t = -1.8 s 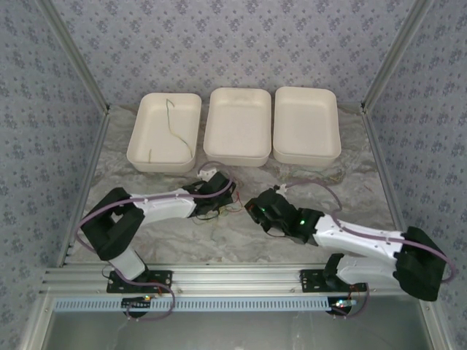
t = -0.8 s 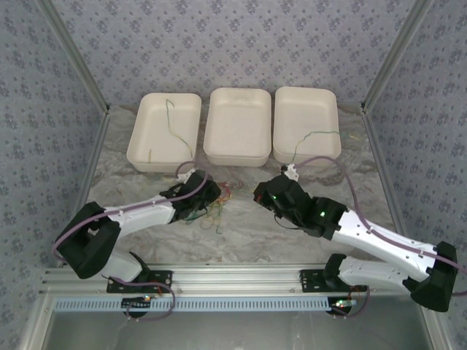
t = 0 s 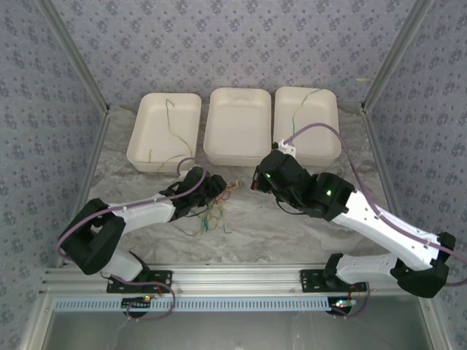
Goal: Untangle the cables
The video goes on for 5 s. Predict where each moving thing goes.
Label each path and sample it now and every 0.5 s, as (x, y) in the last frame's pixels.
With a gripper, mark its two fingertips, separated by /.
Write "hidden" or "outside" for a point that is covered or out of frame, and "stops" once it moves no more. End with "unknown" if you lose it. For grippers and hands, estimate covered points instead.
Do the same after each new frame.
long green-yellow cable: (272, 152) (276, 139) (283, 131) (287, 128) (275, 128) (262, 126) (263, 122) (267, 119) (269, 115) (267, 111) (265, 107)
red cable: (223, 191) (218, 194) (221, 193) (218, 195) (211, 192) (199, 189) (203, 186) (211, 183) (215, 182) stops
robot's left gripper: (211, 192)/(221, 183) (195, 202)/(208, 192) (195, 199)/(209, 186) (189, 195)/(205, 178) (189, 191)/(204, 173) (178, 186)/(192, 168) (157, 181)/(168, 161) (185, 184)/(192, 181) (196, 200)/(201, 199) (200, 190)/(216, 191) (189, 184)/(211, 186)
robot's right gripper: (259, 171)/(259, 171) (273, 162)/(273, 162) (284, 156)/(285, 156) (285, 154)/(286, 154) (276, 156)/(276, 156) (271, 156)/(272, 156) (276, 147)/(276, 147) (280, 142)/(281, 142) (286, 130)/(286, 130) (290, 106)/(291, 106) (274, 114)/(274, 114)

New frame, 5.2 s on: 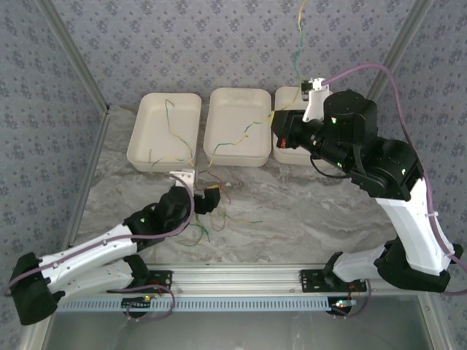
long green-yellow cable: (264, 106) (263, 108) (263, 109) (273, 120) (286, 121) (288, 116) (284, 112) (280, 109) (279, 107) (278, 106) (272, 114)
red cable: (216, 184) (209, 178) (201, 171) (169, 149) (148, 147) (155, 161) (179, 178) (194, 188) (196, 187) stops
robot's left gripper: (194, 184)/(216, 187) (201, 177)/(201, 177) (192, 170)/(192, 170) (145, 141)/(145, 141) (140, 147)/(140, 146) (87, 142)/(87, 142) (163, 156)/(163, 155) (185, 186)/(199, 180) (181, 179)/(193, 168) (181, 178)/(193, 160) (181, 153)/(185, 148)
robot's right gripper: (274, 115)/(274, 115) (279, 117)/(279, 117) (273, 127)/(273, 127) (280, 154)/(280, 154) (297, 150)/(297, 150) (316, 161)/(316, 161) (317, 130)/(318, 130) (296, 112)/(296, 112) (285, 119)/(285, 119) (272, 124)/(272, 124) (266, 139)/(266, 139)

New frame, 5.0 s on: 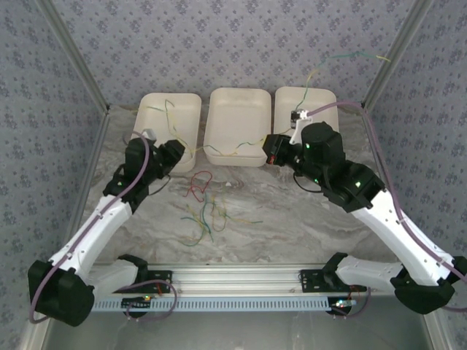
long green-yellow cable: (271, 115) (242, 108) (215, 102) (200, 105) (189, 109) (187, 109) (184, 110) (176, 114) (168, 120) (164, 127) (165, 126)
robot's left gripper: (178, 151)/(182, 146) (171, 149)/(175, 142) (154, 154)/(164, 141) (165, 120)/(178, 112) (179, 124)/(191, 118) (186, 120)/(187, 120) (174, 118)/(185, 111) (175, 114)/(188, 106) (177, 112)/(183, 110) (171, 108)/(171, 108) (170, 98)/(171, 98)
robot's right gripper: (265, 139)/(265, 139) (225, 118)/(226, 118) (207, 119)/(207, 118) (191, 131)/(191, 130) (185, 144)/(185, 144) (183, 147)/(183, 147) (184, 150)/(184, 149) (183, 157)/(183, 157) (176, 162)/(176, 162) (181, 159)/(191, 147) (234, 162)/(250, 153)

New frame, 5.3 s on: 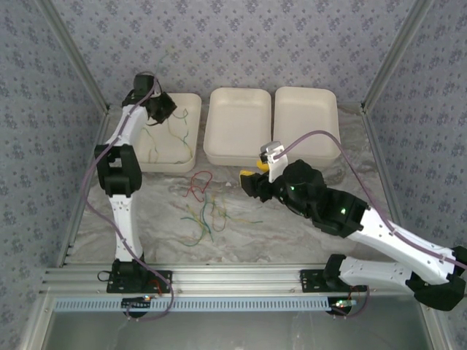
long green-yellow cable: (166, 125) (165, 133) (163, 133) (162, 134) (162, 135) stops
robot's left gripper: (173, 109)/(173, 109) (171, 131)/(171, 131) (169, 123)/(169, 123) (166, 133)/(167, 133) (167, 146)/(168, 146) (166, 143)/(166, 142) (167, 141)/(168, 141) (168, 141)/(168, 140) (163, 143)/(169, 134) (158, 133)/(167, 117) (163, 143)/(169, 132)
robot's right gripper: (242, 172)/(257, 164) (238, 173)/(252, 165) (236, 176)/(249, 168) (235, 176)/(248, 169) (233, 177)/(246, 170) (220, 171)/(235, 165) (168, 153)/(183, 154) (175, 140)/(176, 140) (188, 139)/(189, 139) (189, 140)/(189, 140) (184, 134)/(195, 137)

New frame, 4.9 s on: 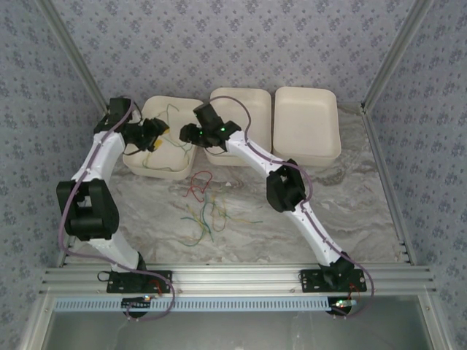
robot's left gripper: (162, 141)/(168, 131) (161, 147)/(168, 136) (180, 140)/(193, 136) (188, 140)/(189, 140) (185, 144)/(185, 144) (187, 148)/(187, 148) (176, 143)/(191, 136) (160, 135)/(177, 123) (167, 178)/(176, 173) (176, 199)/(193, 199) (183, 189)/(195, 191)
robot's right gripper: (183, 136)/(194, 139) (185, 120)/(199, 123) (216, 140)/(229, 142) (230, 162)/(242, 163) (226, 168)/(238, 169) (227, 172)/(240, 172) (221, 184)/(235, 182) (190, 216)/(202, 209) (204, 186)/(216, 184) (220, 180)/(232, 180) (238, 183)/(252, 188)

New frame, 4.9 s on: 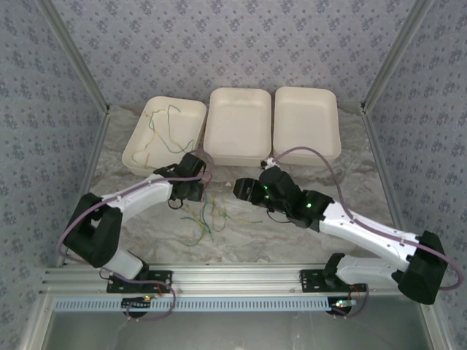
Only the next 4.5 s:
red cable: (198, 185) (198, 178) (198, 164) (213, 166) (221, 161) (221, 147) (221, 141) stops
robot's left gripper: (181, 189)/(196, 192) (191, 189)/(191, 190) (189, 171)/(189, 171) (205, 171)/(205, 171) (212, 166)/(212, 166) (214, 149)/(214, 149) (217, 146)/(217, 146) stops
robot's right gripper: (236, 186)/(251, 190) (241, 183)/(254, 188) (247, 183)/(260, 188) (254, 179)/(267, 183) (262, 172)/(273, 178) (252, 171)/(259, 178) (247, 144)/(251, 153) (225, 169)/(231, 176) (217, 169)/(222, 177) (216, 166)/(217, 168)

